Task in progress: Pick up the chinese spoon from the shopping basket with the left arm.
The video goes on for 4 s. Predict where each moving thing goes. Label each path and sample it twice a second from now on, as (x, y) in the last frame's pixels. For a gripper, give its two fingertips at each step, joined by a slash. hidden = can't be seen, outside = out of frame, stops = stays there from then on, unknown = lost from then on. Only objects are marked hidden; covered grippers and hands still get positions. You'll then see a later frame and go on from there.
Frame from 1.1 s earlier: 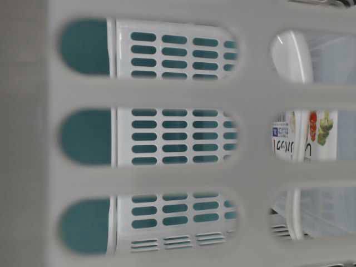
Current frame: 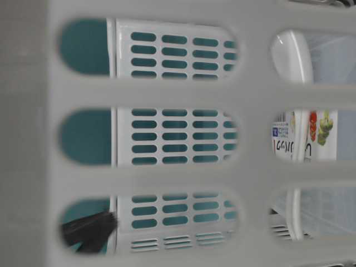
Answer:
white chinese spoon: (295, 114) (296, 114) (296, 114) (283, 112) (248, 107) (129, 112) (68, 122) (66, 123) (66, 123)
black robot gripper: (117, 221)/(112, 214) (202, 194)/(194, 197) (288, 167)/(276, 180) (315, 145)/(304, 161) (254, 132)/(250, 140) (144, 118)/(140, 122) (86, 115)/(84, 122) (84, 116)/(82, 125) (83, 116)/(82, 126)

